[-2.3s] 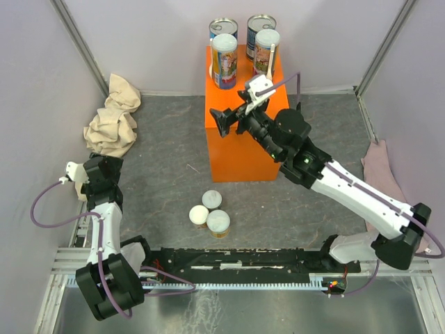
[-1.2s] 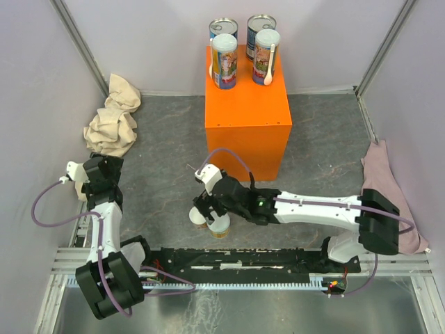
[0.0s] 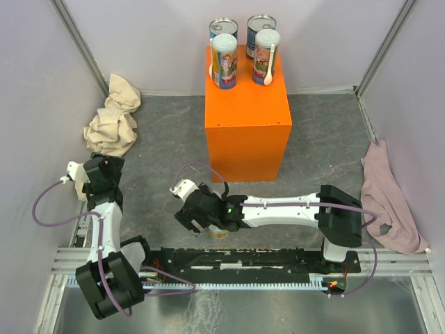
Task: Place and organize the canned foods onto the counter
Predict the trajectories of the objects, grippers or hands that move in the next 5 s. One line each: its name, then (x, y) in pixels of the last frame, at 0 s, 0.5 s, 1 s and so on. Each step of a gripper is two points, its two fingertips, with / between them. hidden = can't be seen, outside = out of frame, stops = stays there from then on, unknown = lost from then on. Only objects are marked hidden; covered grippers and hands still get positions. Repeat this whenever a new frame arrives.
small yellow can with white lid: (199, 217) (199, 217) (199, 217) hidden hidden hidden hidden (198, 155) (235, 102) hidden (265, 84)
robot's right gripper: (190, 224)/(206, 204) (191, 226)/(207, 207) (191, 228)/(206, 210) (189, 228)/(202, 212) (189, 227)/(200, 213) (187, 223)/(199, 208) (178, 208)/(190, 191) (182, 162)/(199, 143) (230, 98)/(253, 86) (256, 81)/(280, 73) (259, 85)/(282, 78)

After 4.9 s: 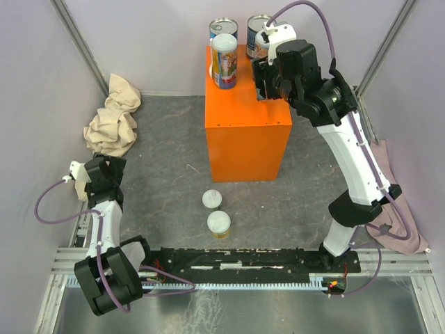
small yellow can with white lid: (266, 82) (265, 90) (265, 91) (265, 90) stops
robot's right gripper: (258, 84)/(281, 77) (258, 90)/(279, 84) (256, 89)/(278, 83) (253, 83)/(275, 79) (252, 92)/(278, 86) (255, 97)/(282, 91) (247, 126)/(273, 115) (236, 172)/(258, 157) (212, 203)/(232, 187) (204, 209)/(224, 194) (202, 204)/(222, 191)

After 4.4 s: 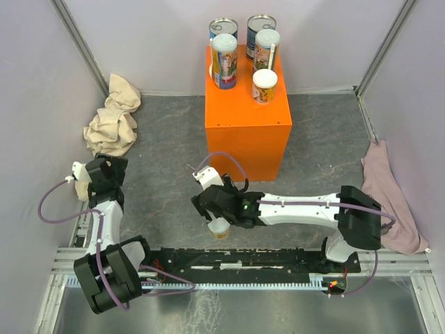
small green can with gray lid: hidden hidden hidden hidden hidden (206, 166) (213, 129) (221, 101) (225, 93) stops
robot's right gripper: (205, 209)/(225, 193) (202, 205)/(222, 191) (204, 206)/(223, 194) (206, 206)/(221, 195) (206, 203)/(221, 191) (195, 181)/(212, 164) (200, 138)/(221, 120) (213, 101)/(235, 89) (217, 95)/(238, 85) (217, 92)/(238, 83) (214, 92)/(238, 83)

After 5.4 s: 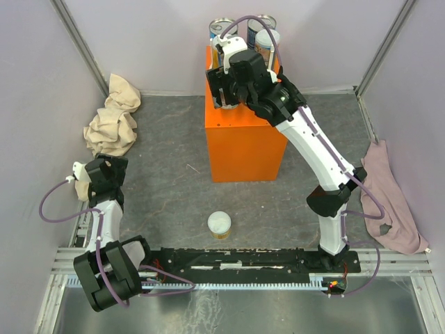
robot's right gripper: (213, 94)/(237, 85) (215, 97)/(238, 89) (213, 97)/(237, 89) (211, 97)/(238, 87) (213, 87)/(242, 77) (213, 119)/(241, 103) (233, 189)/(255, 173) (223, 222)/(242, 204) (213, 240)/(230, 220) stops

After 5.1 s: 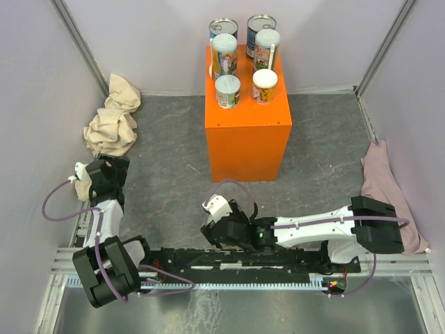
wide orange and green can with pale lid: (219, 225) (219, 225) (219, 225) (222, 224) (222, 208) (226, 181) (237, 144) (245, 115) (248, 106) (249, 102) (248, 102)
robot's right gripper: (211, 236)/(230, 218) (207, 231)/(226, 214) (208, 230)/(224, 216) (215, 230)/(230, 214) (210, 215)/(227, 197) (212, 184)/(232, 164) (226, 136)/(251, 119) (231, 111)/(258, 97) (236, 106)/(261, 95) (237, 101)/(262, 92) (237, 100)/(262, 92)

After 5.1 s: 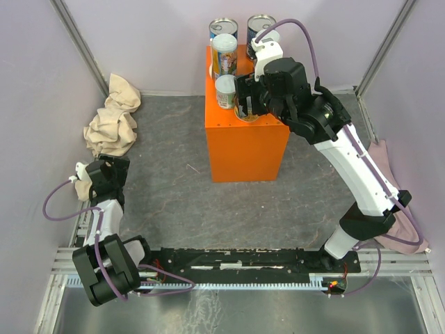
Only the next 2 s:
robot's left gripper: (121, 176)/(126, 157) (121, 176)/(126, 157) (121, 172)/(126, 154) (127, 164)/(132, 149) (154, 150)/(167, 139)
robot's right gripper: (237, 100)/(262, 92) (235, 99)/(263, 89) (236, 86)/(266, 76) (321, 97)/(355, 104) (320, 154)/(346, 163)

